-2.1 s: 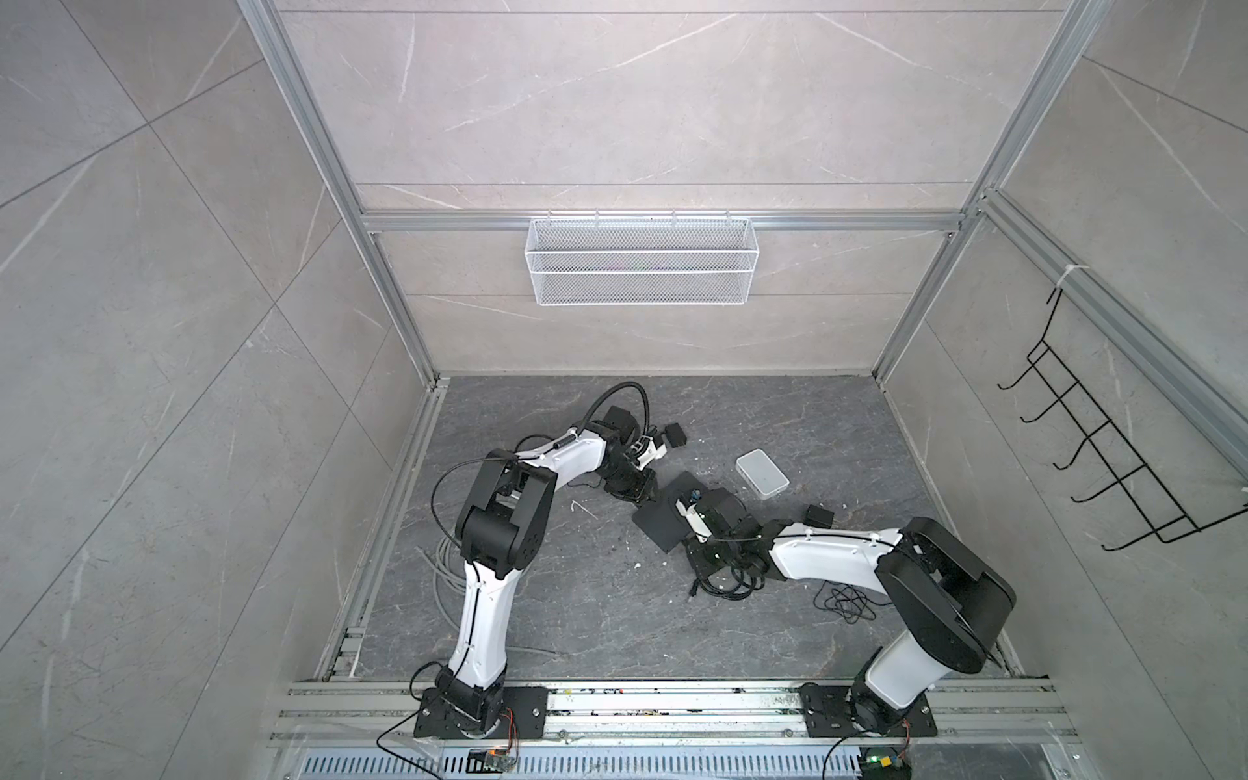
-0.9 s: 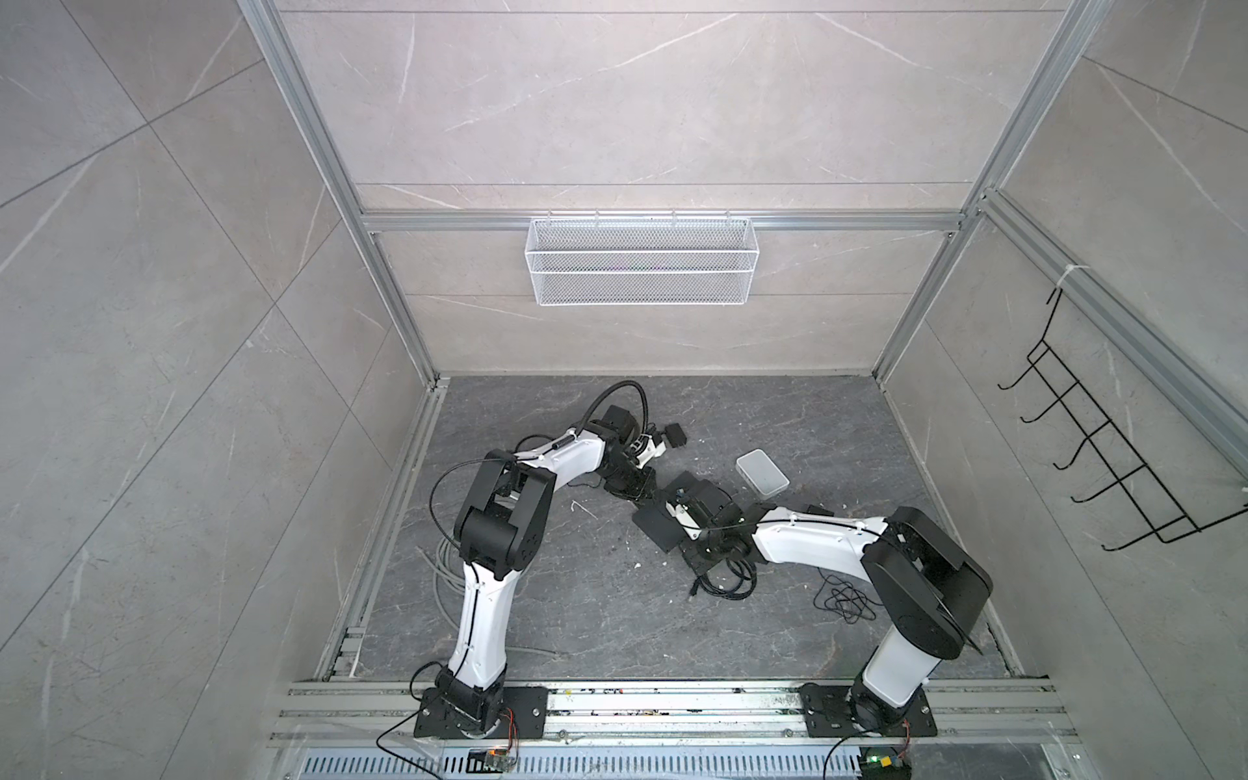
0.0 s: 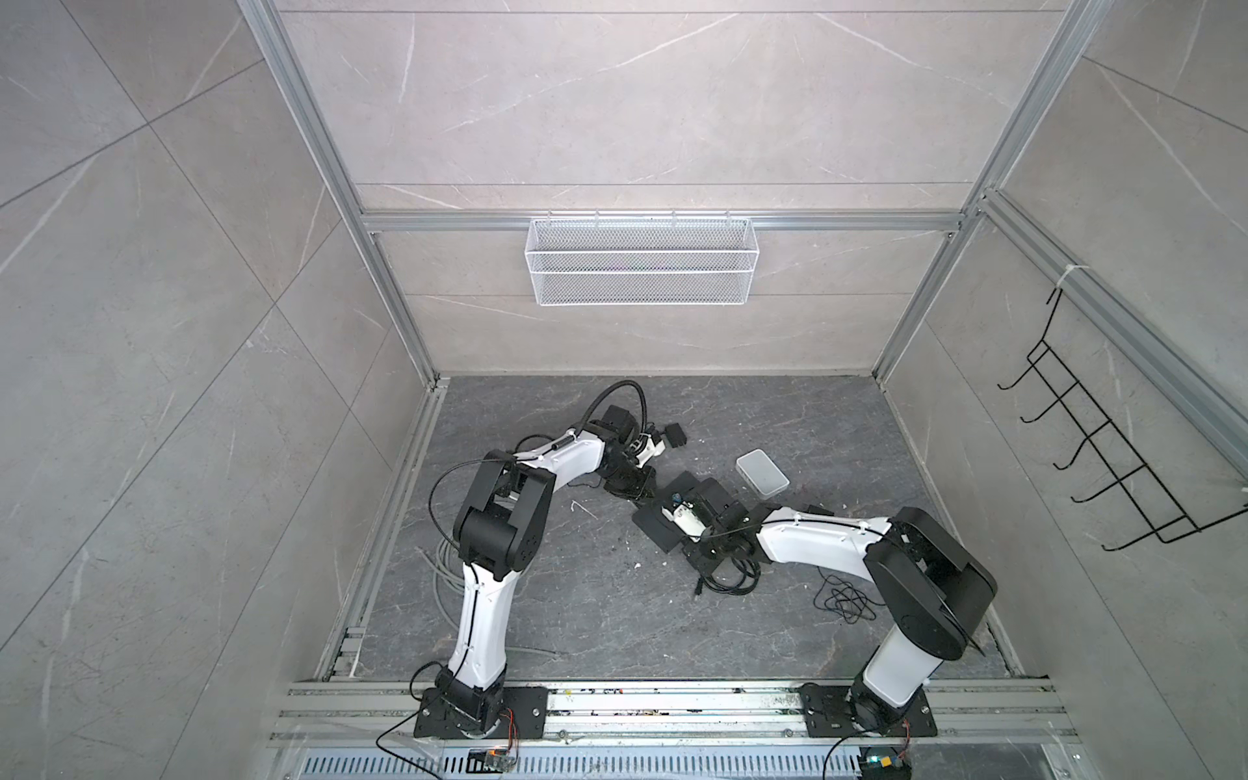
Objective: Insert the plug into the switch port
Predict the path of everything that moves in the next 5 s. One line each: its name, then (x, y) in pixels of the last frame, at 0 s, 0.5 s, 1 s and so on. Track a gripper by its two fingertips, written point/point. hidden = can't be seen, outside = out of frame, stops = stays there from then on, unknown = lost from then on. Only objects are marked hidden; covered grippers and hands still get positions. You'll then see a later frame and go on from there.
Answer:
robot's left gripper: (657, 511)/(662, 512) (657, 512)/(662, 512) (654, 506)/(661, 505) (654, 511)/(661, 509) (651, 506)/(662, 503) (625, 482)/(643, 480) (643, 547)/(662, 544) (659, 523)/(680, 517) (644, 545)/(667, 539) (651, 542)/(672, 534) (649, 526)/(669, 517)
robot's right gripper: (687, 550)/(690, 547) (687, 550)/(690, 547) (680, 546)/(689, 536) (692, 538)/(707, 526) (696, 516)/(721, 511) (700, 509)/(731, 514) (706, 475)/(739, 481) (696, 467)/(731, 474) (691, 476)/(727, 483) (689, 494)/(723, 504) (683, 468)/(716, 481)

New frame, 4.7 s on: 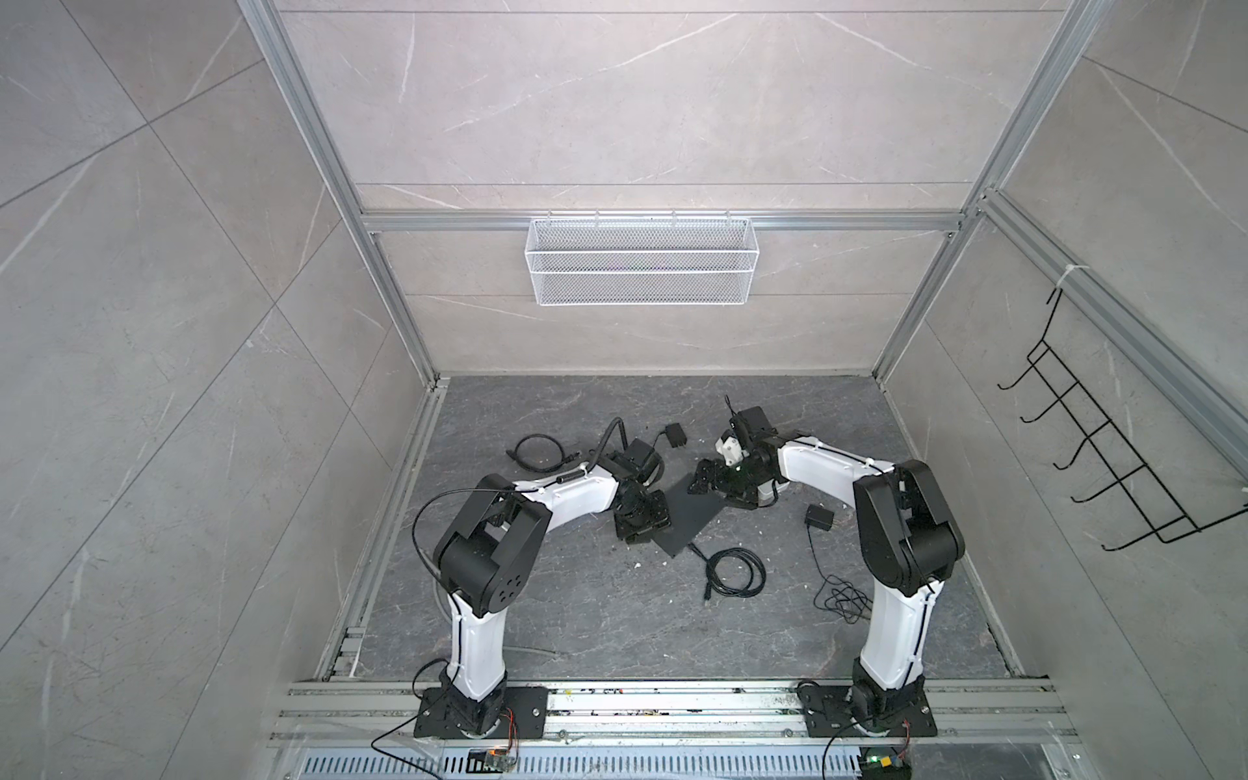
black network switch: (683, 517) (684, 497) (688, 489) (688, 489) (688, 489) (670, 469) (651, 449) (640, 437) stops
small white network switch: (762, 474) (762, 474) (762, 474) (762, 474) (762, 474) (762, 474) (762, 474) (762, 474) (762, 474) (757, 492) (744, 537)
coiled black ethernet cable: (733, 571) (725, 558) (723, 556) (723, 556) (723, 556) (711, 526) (699, 496) (692, 478) stops
small black power adapter: (675, 435) (675, 435) (677, 435) (677, 435) (677, 435) (660, 421) (644, 408) (634, 400) stops
robot's left gripper: (652, 539)/(673, 531) (650, 512)/(670, 504) (623, 477)/(642, 469) (561, 474)/(582, 464) (535, 468)/(556, 456) (539, 466)/(560, 455) (543, 469)/(564, 458) (551, 473)/(572, 463) (581, 480)/(602, 474) (588, 491)/(610, 486) (591, 475)/(612, 471)
robot's right gripper: (689, 491)/(722, 503) (675, 457)/(706, 471) (699, 474)/(733, 493) (677, 478)/(707, 503) (678, 476)/(708, 506) (677, 474)/(700, 503) (657, 434)/(672, 459) (656, 409)/(678, 431) (759, 406)/(795, 417) (736, 457)/(765, 456) (726, 518)/(756, 523)

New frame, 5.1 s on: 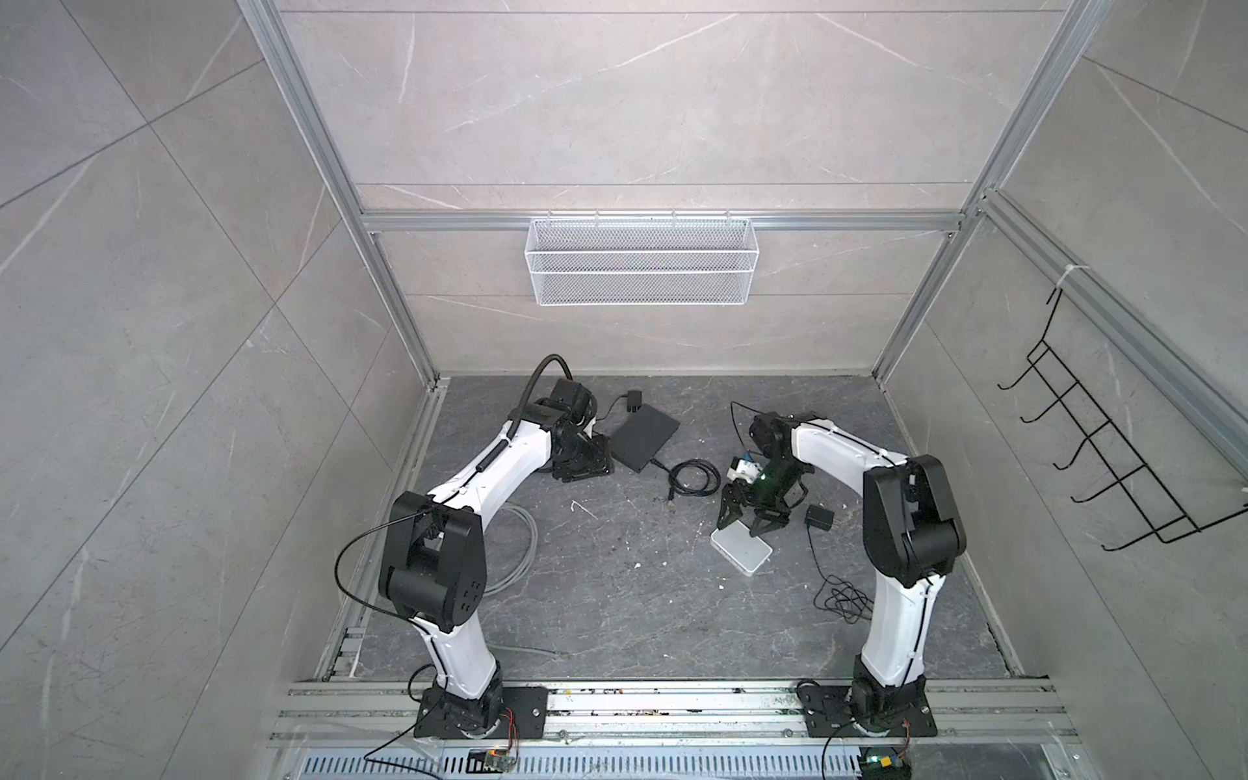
black power adapter with tangled cord and plug: (840, 581) (840, 581) (839, 579) (831, 567) (831, 567) (831, 567) (831, 567) (829, 567) (819, 565) (807, 560) (807, 560)
robot's left gripper: (591, 475)/(612, 470) (598, 477)/(619, 473) (610, 478)/(631, 475) (620, 459)/(641, 455) (641, 438)/(661, 434) (644, 456)/(664, 453) (641, 460)/(662, 458) (640, 460)/(661, 457) (636, 472)/(657, 470) stops
robot's right gripper: (721, 528)/(752, 534) (828, 532)/(858, 561) (848, 577)/(864, 602) (817, 542)/(822, 548) (864, 532)/(893, 563) (897, 577)/(927, 609) (896, 594)/(918, 620) (903, 599)/(917, 622) (839, 573)/(852, 595) (847, 545)/(866, 561) (834, 571)/(855, 579)

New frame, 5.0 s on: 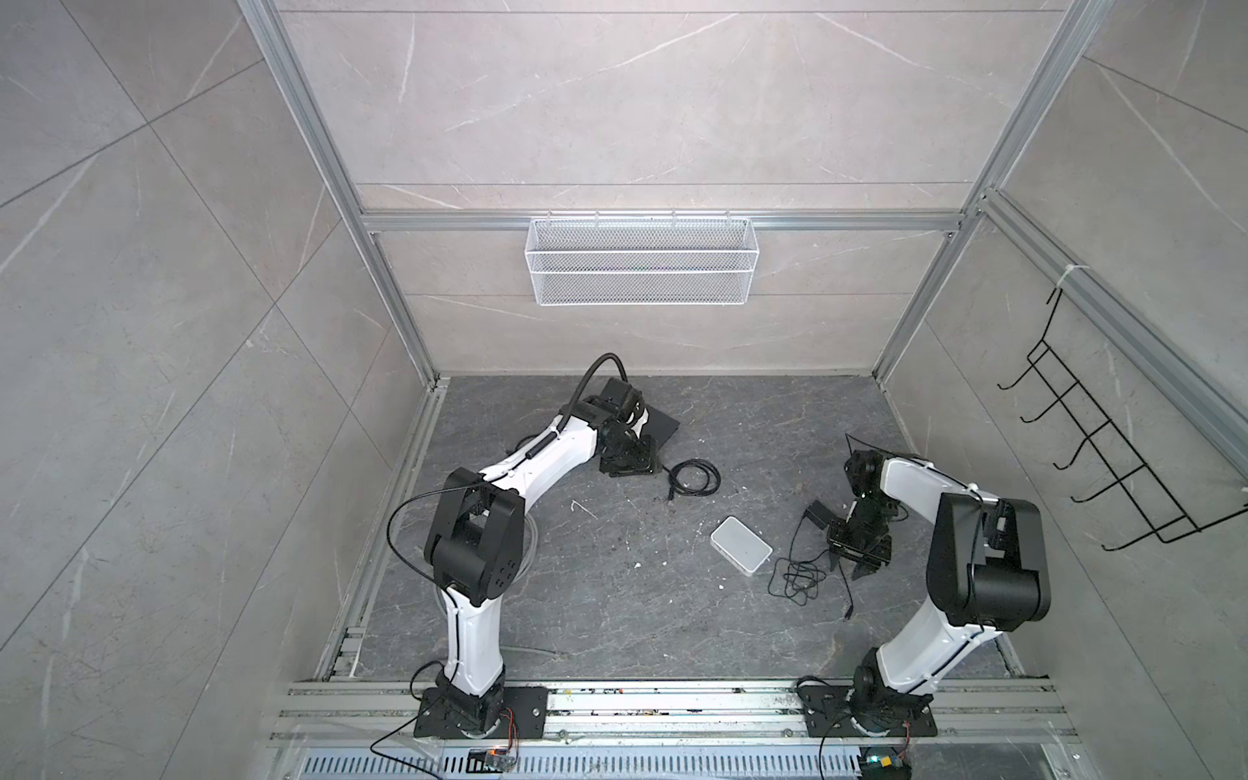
robot's left gripper: (640, 472)/(661, 470) (641, 472)/(661, 470) (652, 473)/(672, 472) (726, 476)/(742, 472) (749, 527)/(765, 525) (749, 536)/(763, 534) (756, 536)/(768, 534) (762, 536)/(764, 536) (762, 524)/(763, 524) (745, 516)/(746, 516) (744, 518)/(745, 518)
robot's right gripper: (834, 571)/(855, 579) (837, 594)/(845, 597) (842, 558)/(844, 558) (814, 537)/(815, 538) (793, 538)/(794, 539) (786, 533)/(787, 535) (782, 530)/(783, 532) (781, 530)/(782, 531) (793, 501)/(809, 512) (773, 518)/(787, 508) (749, 523)/(757, 507)

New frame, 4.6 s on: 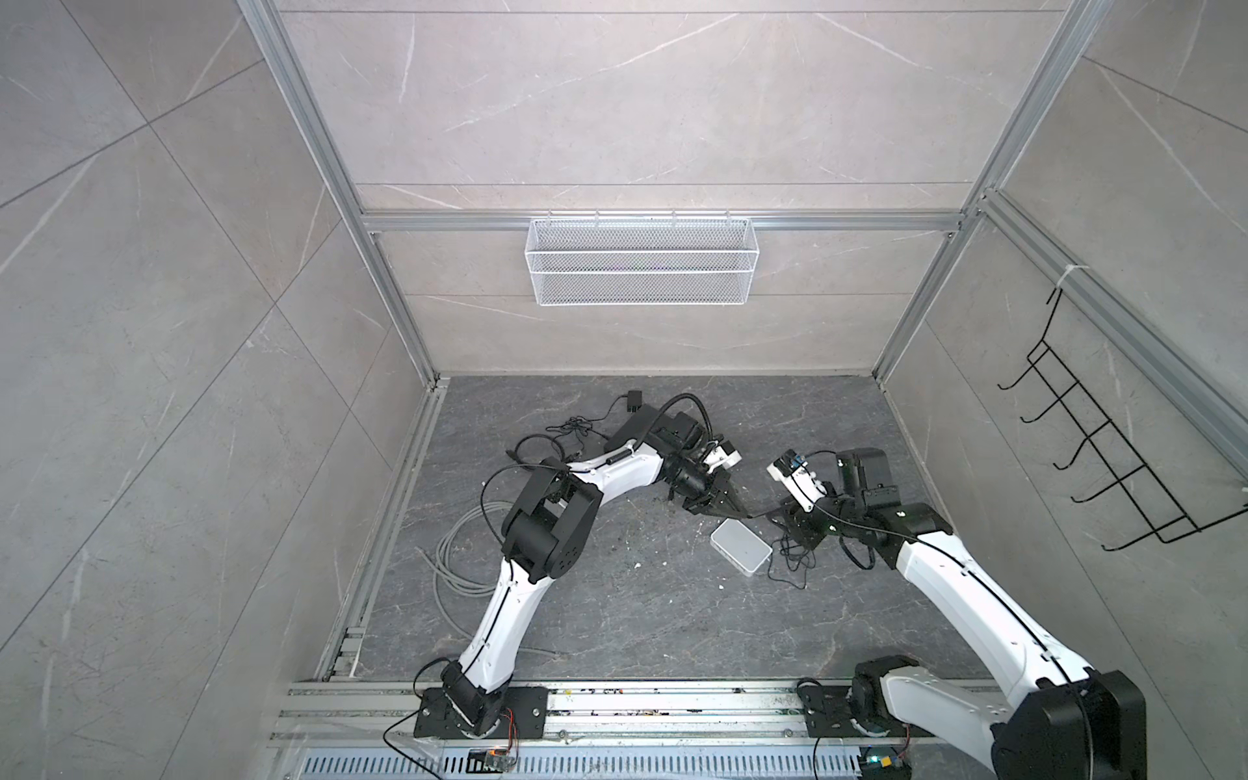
robot's left gripper: (744, 517)/(746, 517) (744, 518)/(745, 518) (744, 519)/(746, 519) (744, 517)/(745, 516) (715, 506)/(726, 500) (719, 508)/(732, 505) (719, 514)/(734, 512) (721, 522)/(736, 521) (709, 532)/(723, 531) (707, 534)/(720, 533) (700, 532)/(713, 532)
robot's right gripper: (768, 517)/(781, 505) (748, 525)/(755, 508) (747, 527)/(753, 511) (745, 520)/(747, 516) (752, 530)/(754, 527) (770, 566)/(772, 564) (777, 584)/(779, 582) (775, 570)/(776, 568) (771, 560)/(773, 558) (768, 558)/(769, 556) (762, 542)/(763, 540)

